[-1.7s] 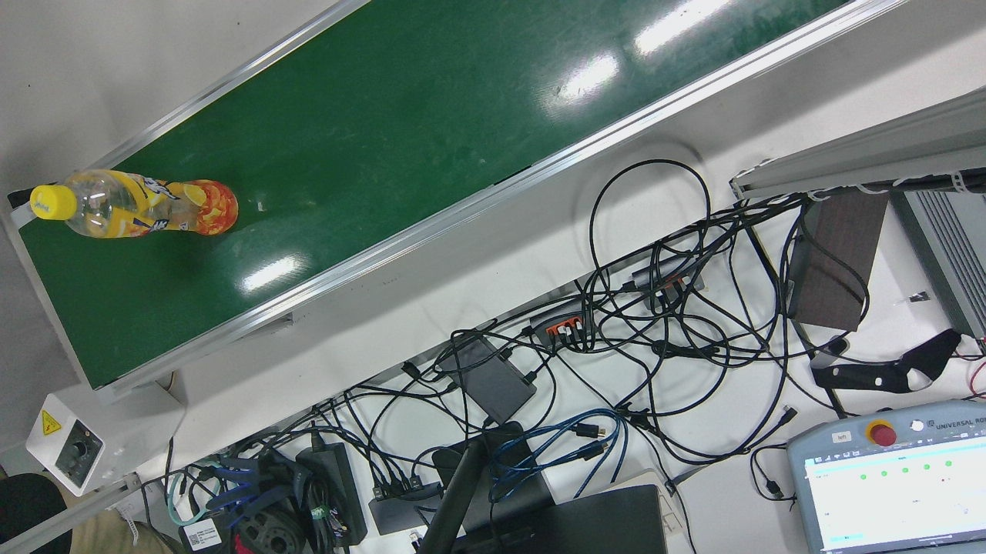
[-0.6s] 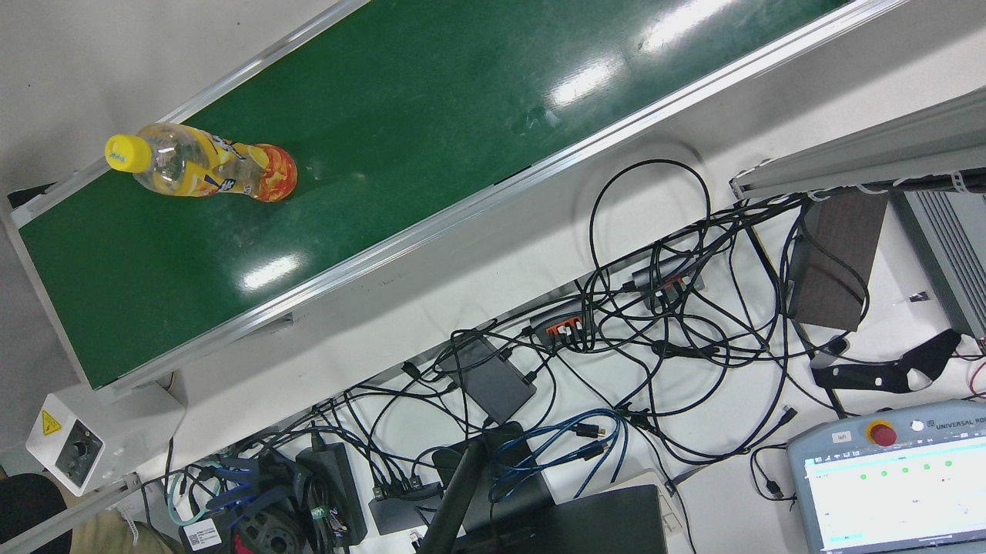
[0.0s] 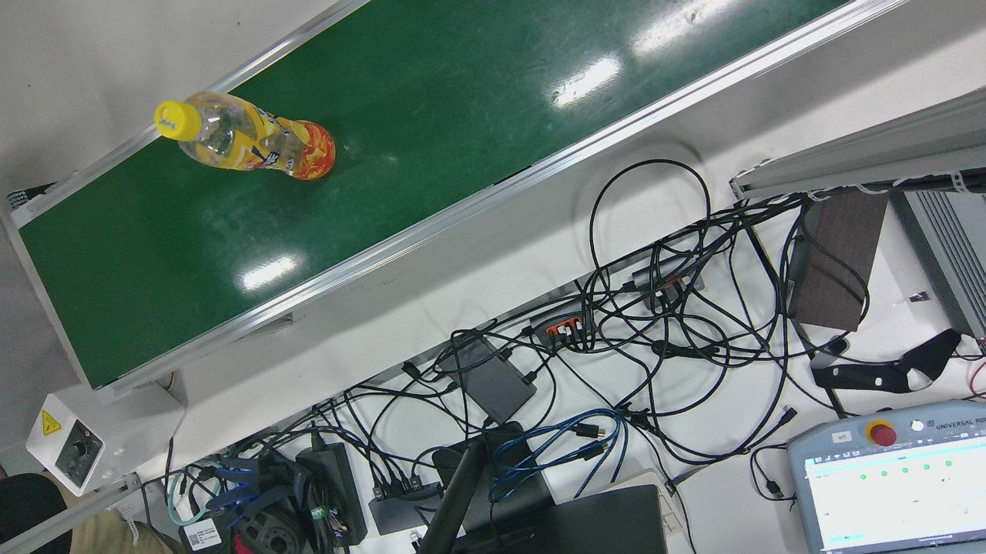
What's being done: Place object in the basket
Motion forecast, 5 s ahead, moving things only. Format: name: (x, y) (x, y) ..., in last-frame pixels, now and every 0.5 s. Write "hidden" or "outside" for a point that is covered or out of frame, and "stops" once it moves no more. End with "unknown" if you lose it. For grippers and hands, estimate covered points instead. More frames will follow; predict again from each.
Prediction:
plastic drink bottle with yellow cap: (246, 137) (285, 114) (324, 91) (363, 68) (408, 46) (453, 31) (499, 21) (545, 11) (588, 4) (619, 0) hidden

